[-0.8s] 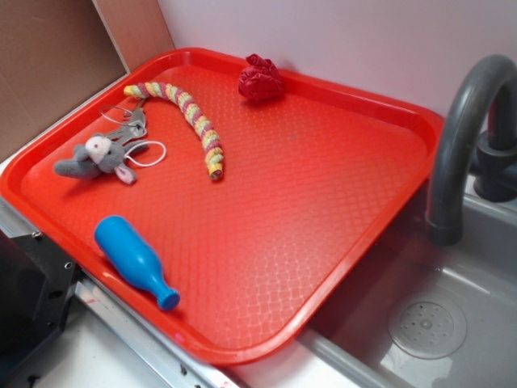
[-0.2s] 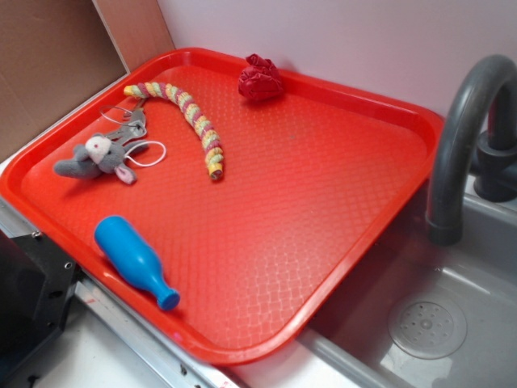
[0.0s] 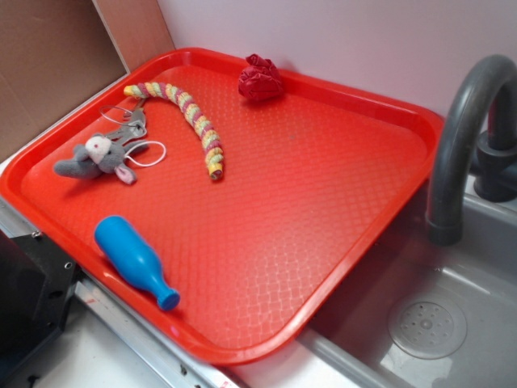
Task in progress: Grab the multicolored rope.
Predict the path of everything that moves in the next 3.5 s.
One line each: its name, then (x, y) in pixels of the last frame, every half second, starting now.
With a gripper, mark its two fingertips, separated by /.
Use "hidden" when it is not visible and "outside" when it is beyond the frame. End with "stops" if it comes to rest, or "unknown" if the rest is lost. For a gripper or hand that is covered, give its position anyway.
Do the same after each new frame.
multicolored rope: (189, 108) (189, 108) (189, 108) (189, 108) (189, 108) (188, 109) (185, 110) (158, 83)
robot's right gripper: outside outside (134, 43)/(196, 13) (178, 117)/(234, 97) (182, 141)/(237, 123) (193, 143)/(234, 131) (201, 142)/(224, 135) (153, 75)/(177, 68)

